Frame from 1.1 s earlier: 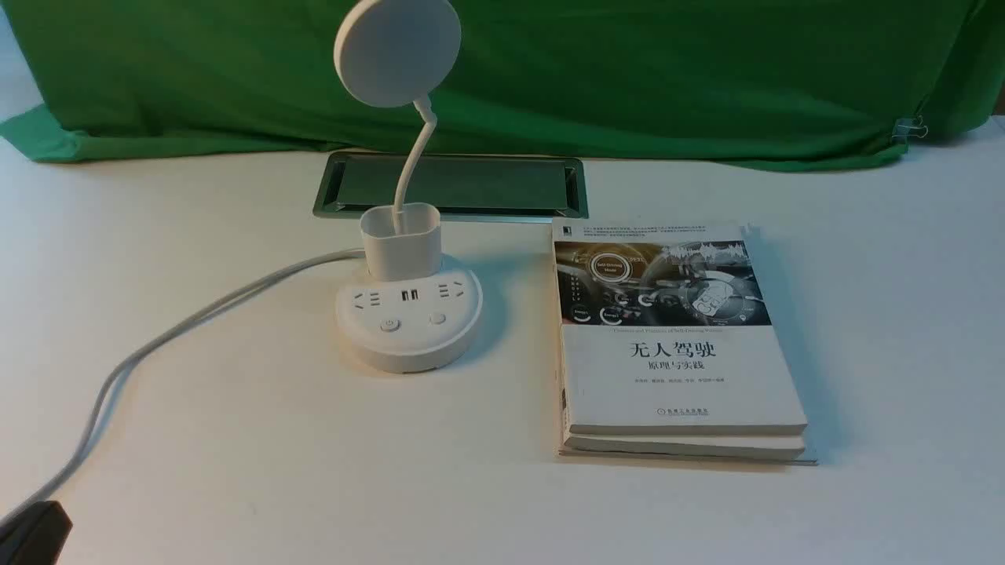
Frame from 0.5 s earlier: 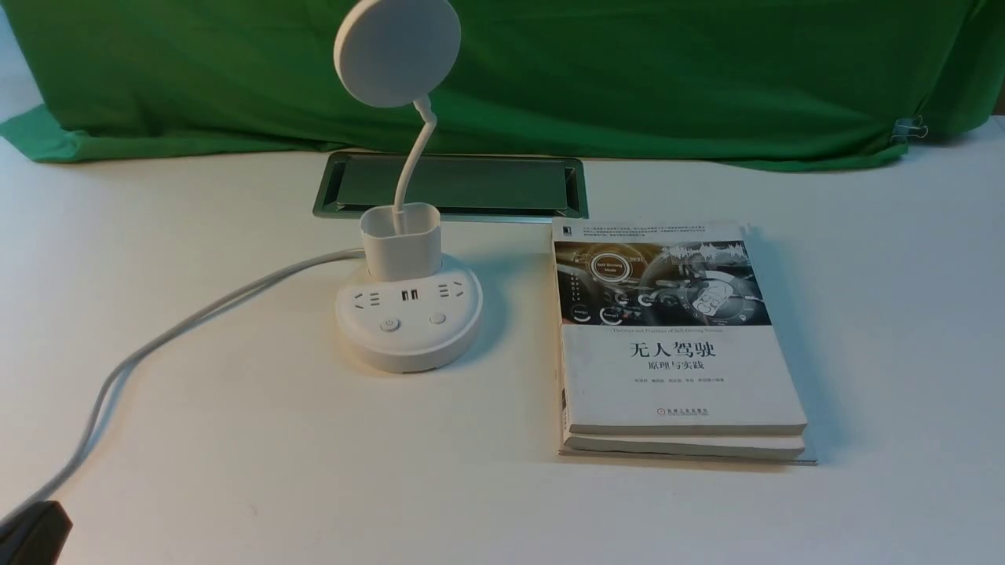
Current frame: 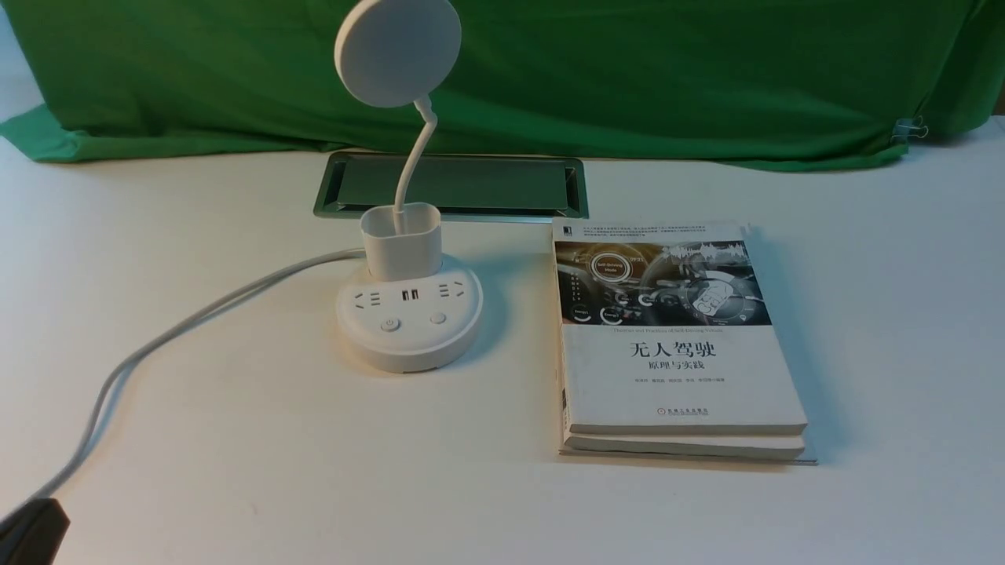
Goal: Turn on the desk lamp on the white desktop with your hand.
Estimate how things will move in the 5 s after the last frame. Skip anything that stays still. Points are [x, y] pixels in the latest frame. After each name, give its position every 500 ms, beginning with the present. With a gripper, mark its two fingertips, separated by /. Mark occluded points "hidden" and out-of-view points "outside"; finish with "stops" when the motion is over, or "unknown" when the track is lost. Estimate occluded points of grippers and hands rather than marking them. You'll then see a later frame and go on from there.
robot's left gripper: [29, 508]/[29, 508] outside outside outside [330, 403]/[330, 403] [440, 317]/[440, 317] [451, 304]/[451, 304] [441, 309]/[441, 309] [442, 305]/[442, 305] [449, 302]/[449, 302] [392, 327]/[392, 327]

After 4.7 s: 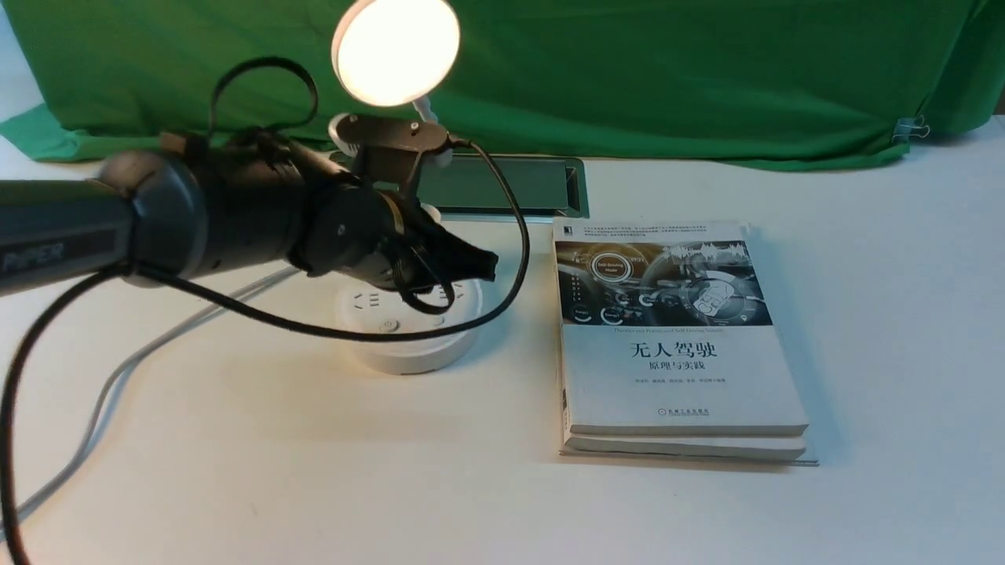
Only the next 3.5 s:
robot's left gripper: [439, 266]/[439, 266] [341, 369]/[341, 369] [16, 278]/[16, 278] [20, 368]/[20, 368] outside outside stops

